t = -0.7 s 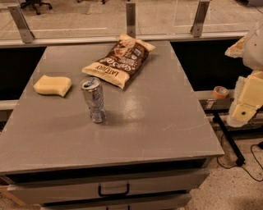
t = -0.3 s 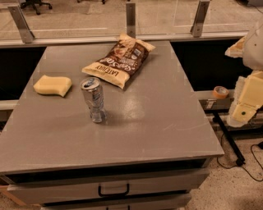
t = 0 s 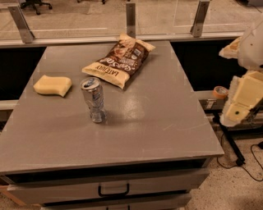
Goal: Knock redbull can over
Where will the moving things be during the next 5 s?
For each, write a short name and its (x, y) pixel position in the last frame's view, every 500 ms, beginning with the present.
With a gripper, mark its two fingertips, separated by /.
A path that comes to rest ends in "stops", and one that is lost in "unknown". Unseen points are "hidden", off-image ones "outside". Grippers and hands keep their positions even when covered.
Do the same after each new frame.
silver Red Bull can: (94, 100) (94, 100) (94, 100) (94, 100) (94, 100) (94, 100) (94, 100) (85, 100) (85, 90) (90, 93) (99, 103)
robot gripper with yellow fingers: (226, 123)/(221, 53) (196, 119)/(190, 51) (177, 125)/(171, 59) (158, 134)/(155, 70) (129, 138)/(130, 78) (110, 127)/(113, 84) (91, 116)/(95, 89) (82, 112)/(84, 89) (86, 103)/(81, 74) (94, 108)/(87, 80) (103, 117)/(98, 93)

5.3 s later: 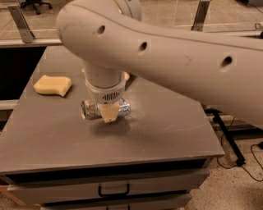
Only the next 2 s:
silver Red Bull can: (106, 109) (110, 111) (113, 114) stops
robot gripper with yellow fingers: (110, 122)/(105, 100) (114, 124)/(108, 102) (116, 127)/(110, 104) (131, 119)/(127, 85) (147, 111)/(144, 66)

